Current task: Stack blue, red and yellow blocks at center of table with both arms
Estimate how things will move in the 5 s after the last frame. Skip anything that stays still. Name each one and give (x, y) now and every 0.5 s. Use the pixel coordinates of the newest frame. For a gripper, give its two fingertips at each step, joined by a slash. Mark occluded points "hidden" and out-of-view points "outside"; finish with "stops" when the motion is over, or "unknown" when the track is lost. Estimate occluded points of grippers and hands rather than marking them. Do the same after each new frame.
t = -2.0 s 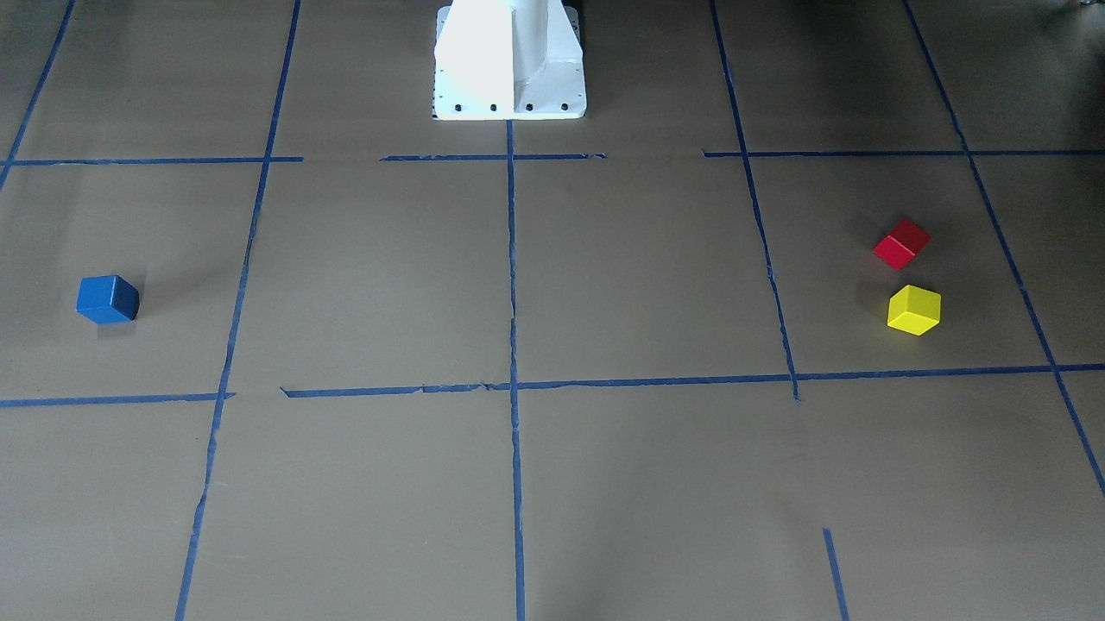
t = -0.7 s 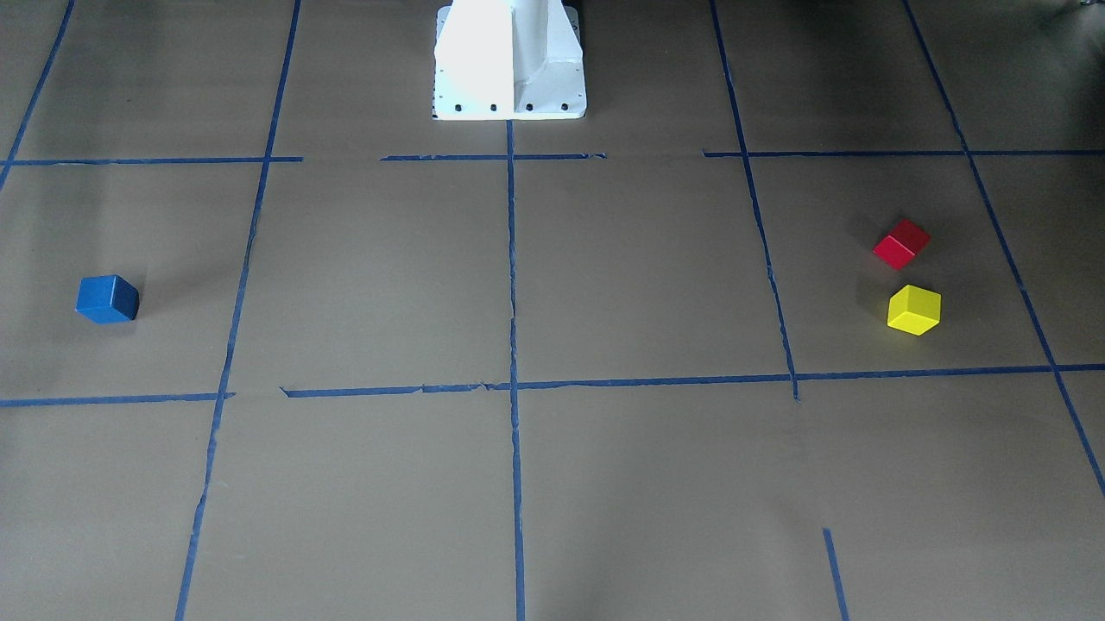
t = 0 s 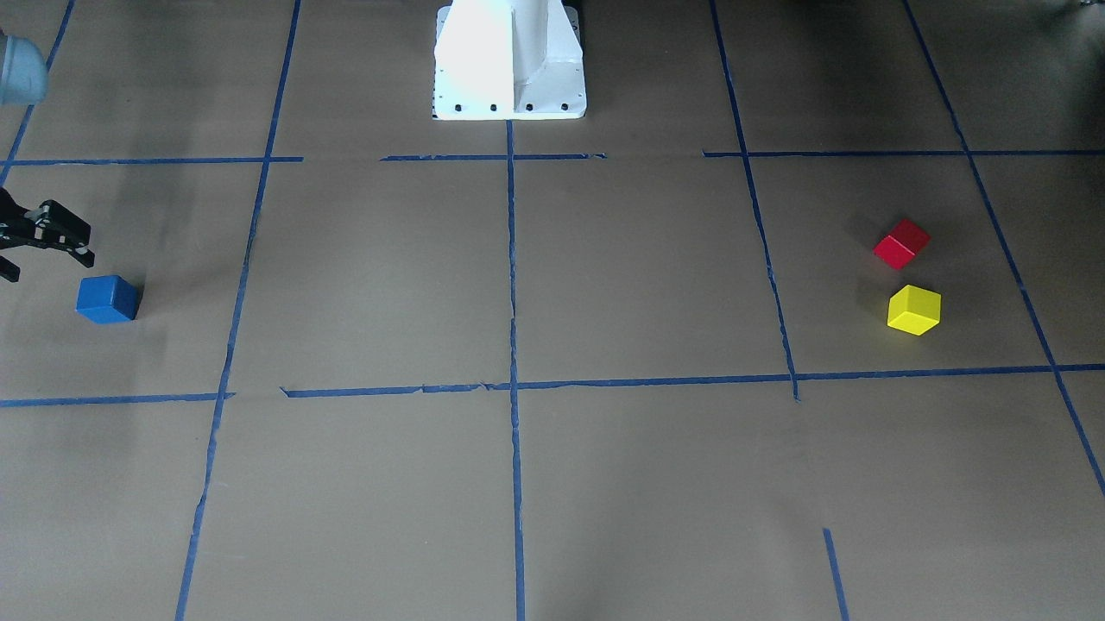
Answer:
blue block: (107, 300) (107, 300) (107, 300) (117, 300) (147, 301) (177, 302) (273, 298) (403, 291) (533, 285) (528, 286) (523, 287)
robot's right gripper: (100, 263)/(33, 277) (129, 269)/(64, 281) (142, 280)/(78, 293) (142, 291)/(83, 303) (140, 295)/(102, 302) (216, 293)/(179, 304) (418, 280)/(381, 284) (545, 272)/(511, 273) (551, 280)/(517, 280) (539, 286)/(506, 286) (538, 286)/(504, 286)

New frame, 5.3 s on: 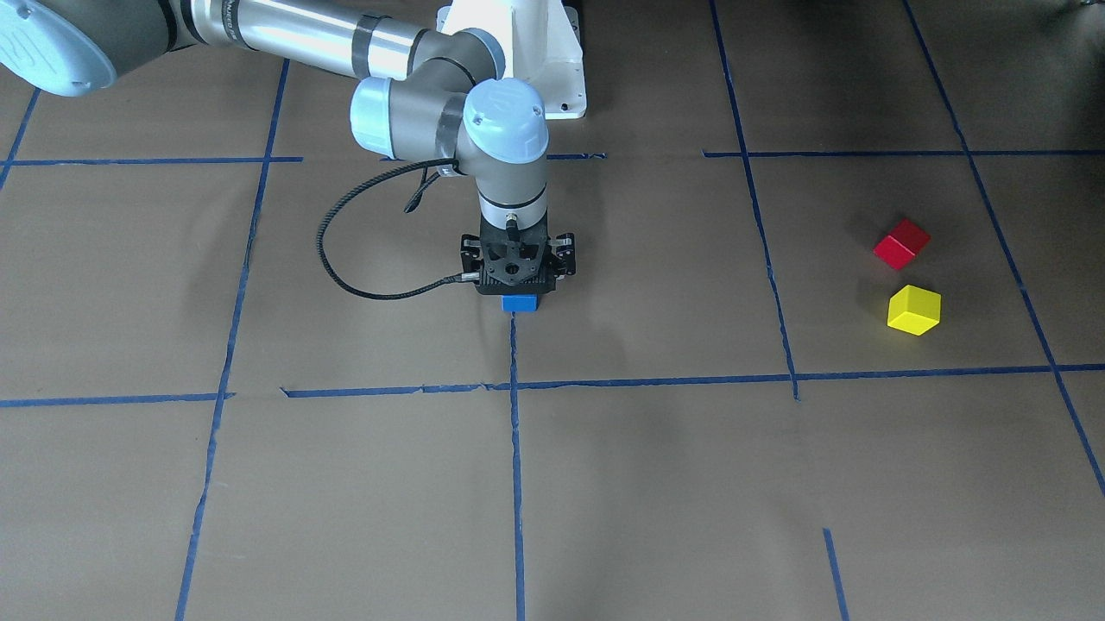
red block: (901, 243) (901, 243) (901, 243) (901, 243) (901, 243) (901, 243) (901, 243) (898, 239) (887, 228) (876, 216) (782, 201)
robot's left gripper: outside outside outside (1080, 252)/(1018, 219) (1014, 253)/(956, 218) (968, 253)/(917, 218) (947, 252)/(899, 217) (931, 262)/(893, 233) (922, 267)/(893, 247) (906, 242)/(873, 226) (814, 207)/(776, 200)
robot's right gripper: (548, 282)/(496, 283) (502, 301)/(434, 307) (276, 344)/(200, 363) (3, 319)/outside outside outside outside stops

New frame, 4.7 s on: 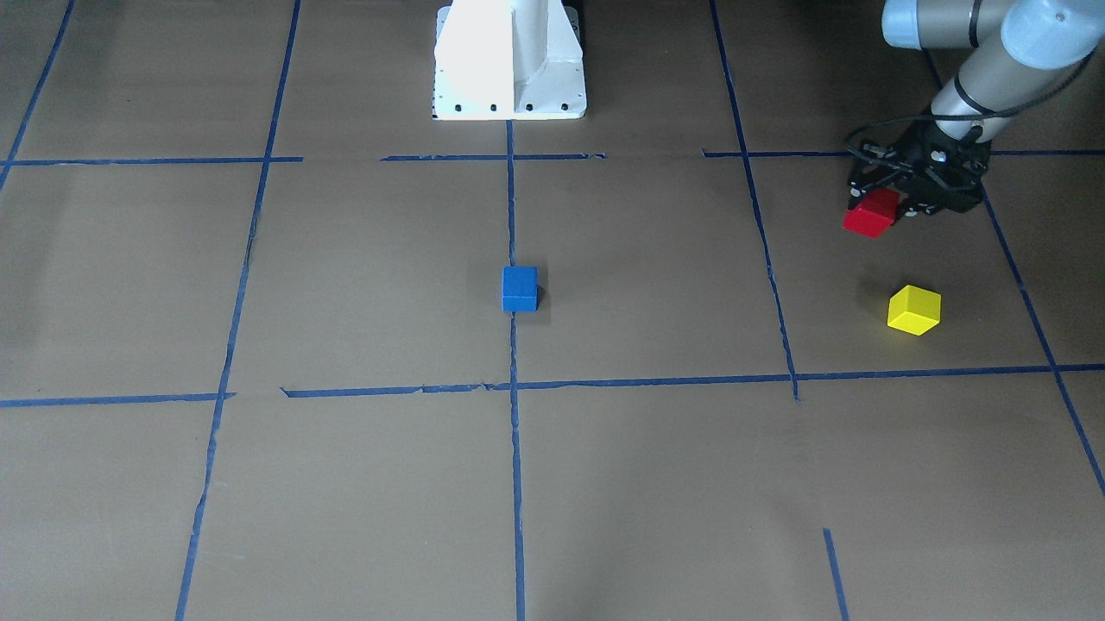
red block: (872, 212) (737, 195) (617, 222) (548, 247) (519, 263) stops
robot's left gripper: (892, 225)/(857, 212) (751, 202)/(713, 198) (610, 226)/(571, 227) (547, 260)/(509, 264) (535, 267)/(498, 270) (533, 268)/(496, 270) (538, 274)/(501, 276) (538, 275)/(501, 277) (538, 275)/(501, 277) (540, 275)/(499, 277) (550, 272)/(485, 274)

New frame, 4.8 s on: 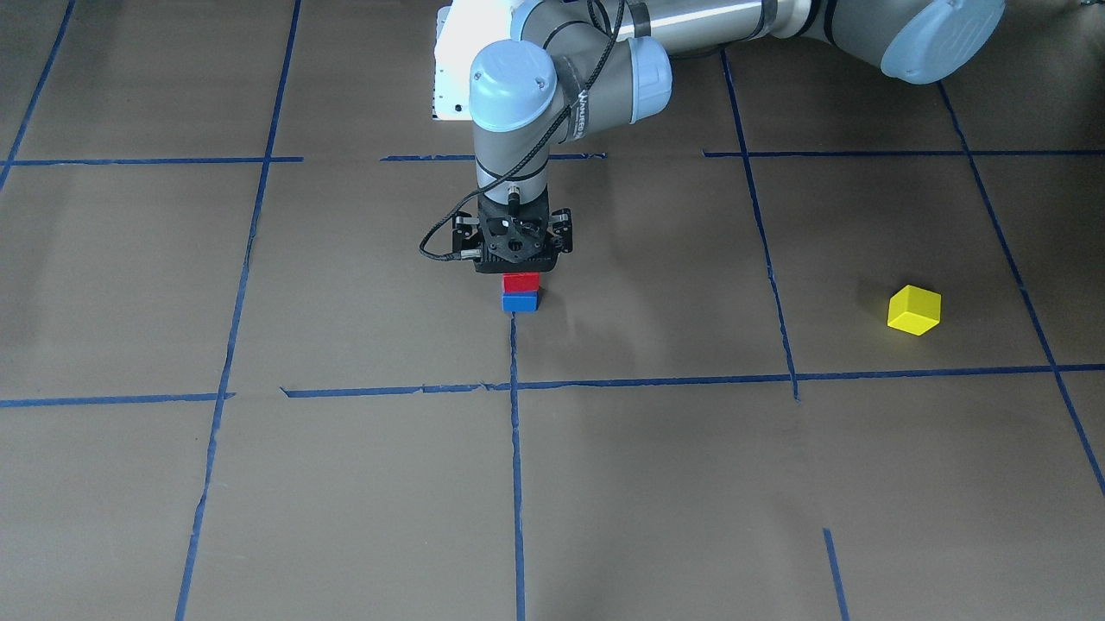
yellow block: (913, 310) (913, 310) (913, 310) (913, 310) (913, 310) (913, 310) (913, 310) (859, 301) (804, 291) (706, 278) (586, 262)
robot's left gripper: (541, 273)/(486, 275) (609, 279)/(542, 277) (797, 304)/(728, 288) (972, 303)/(903, 280) (985, 319)/(922, 304) (959, 322)/(899, 307) (940, 319)/(883, 305) (921, 319)/(881, 310) (863, 308)/(824, 302) (672, 265)/(632, 265) (530, 260)/(490, 264)

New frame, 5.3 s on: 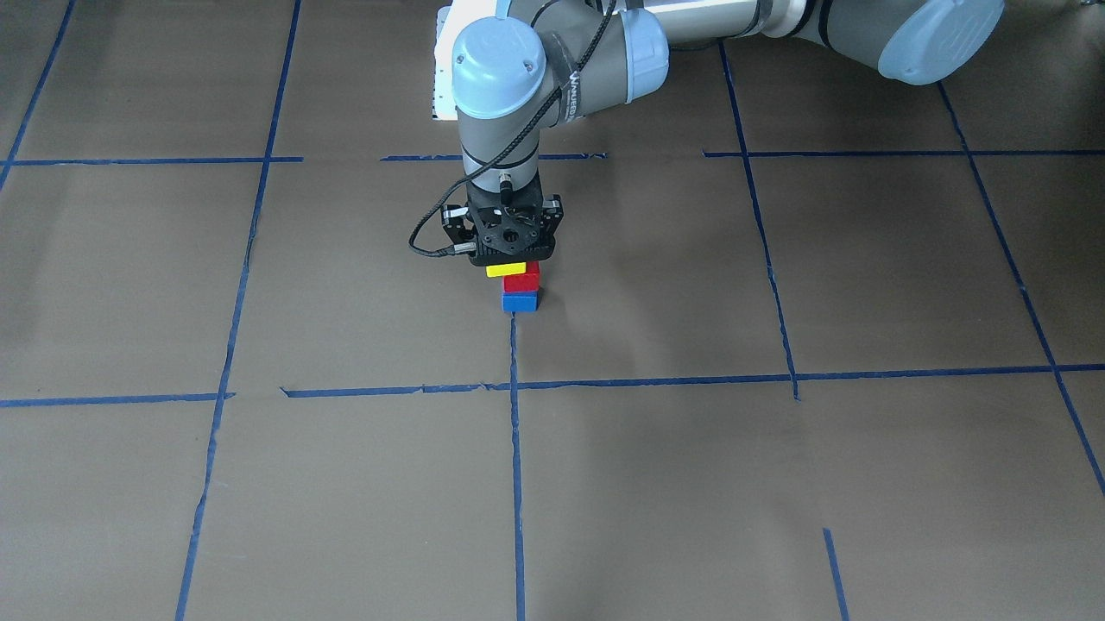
robot's left gripper: (523, 258)/(484, 262) (543, 255)/(504, 259) (541, 253)/(503, 257) (541, 254)/(502, 257) (549, 251)/(493, 256) (569, 238)/(500, 240) (734, 248)/(661, 238) (1015, 275)/(934, 255) outside outside outside

